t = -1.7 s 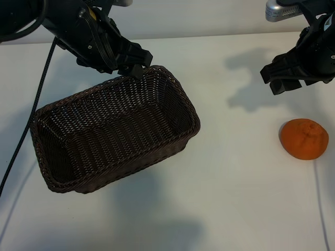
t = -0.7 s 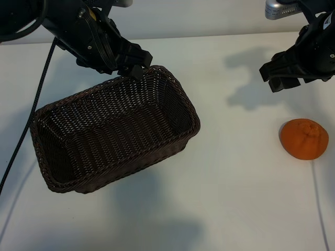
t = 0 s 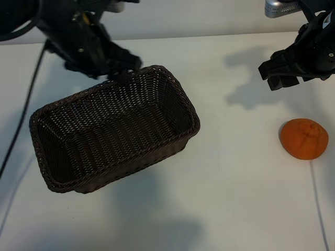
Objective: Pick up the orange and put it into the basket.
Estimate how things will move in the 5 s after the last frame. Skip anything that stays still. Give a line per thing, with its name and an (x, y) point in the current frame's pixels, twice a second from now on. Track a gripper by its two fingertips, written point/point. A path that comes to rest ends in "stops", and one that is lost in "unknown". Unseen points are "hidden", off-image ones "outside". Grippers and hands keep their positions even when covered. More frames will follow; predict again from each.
dark brown wicker basket: (115, 129) (115, 129) (115, 129) (115, 129) (118, 128) (121, 127) (120, 121) (114, 109) (132, 96) (162, 96) (180, 100)
robot's left gripper: (102, 74)/(127, 80) (22, 116)/(53, 113) (12, 159)/(42, 150) (37, 161)/(64, 152) (47, 164)/(71, 156) (57, 160)/(67, 156) (59, 144)/(65, 141) (39, 127)/(46, 124) (61, 104)/(67, 102) (107, 95)/(113, 93) (124, 107)/(129, 105)

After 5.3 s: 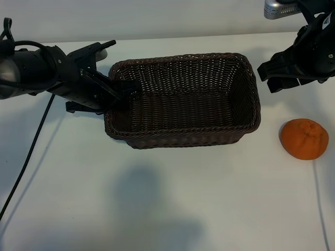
robot's left gripper: (125, 108)/(131, 106) (124, 110)/(138, 105) (106, 100)/(132, 96) (50, 70)/(78, 68) outside outside outside outside outside outside outside
robot's right gripper: (273, 87)/(299, 80) (273, 87)/(299, 81) (274, 88)/(299, 81) (274, 88)/(299, 82) (274, 89)/(299, 83) (274, 89)/(300, 83) (276, 88)/(301, 81) (276, 87)/(301, 80) (275, 79)/(300, 72) (301, 91)/(328, 86) (310, 128)/outside

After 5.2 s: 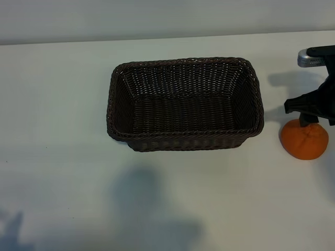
orange: (304, 139) (305, 140) (306, 113) (308, 86) (289, 84) (259, 95) (229, 107) (217, 111) stops
robot's right gripper: (304, 123)/(329, 122) (306, 136)/(316, 135) (318, 112)/(322, 112) (325, 67)/(329, 67) (265, 64)/(269, 64) (222, 74)/(226, 73) (215, 102)/(219, 101) (213, 106)/(221, 103) (190, 66)/(213, 59) (267, 25)/(292, 22) outside

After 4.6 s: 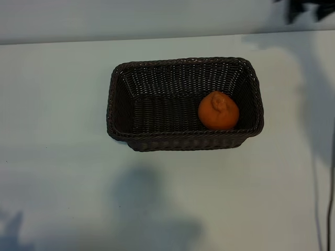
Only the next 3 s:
robot's right gripper: (297, 19)/(322, 17) outside outside outside outside outside outside

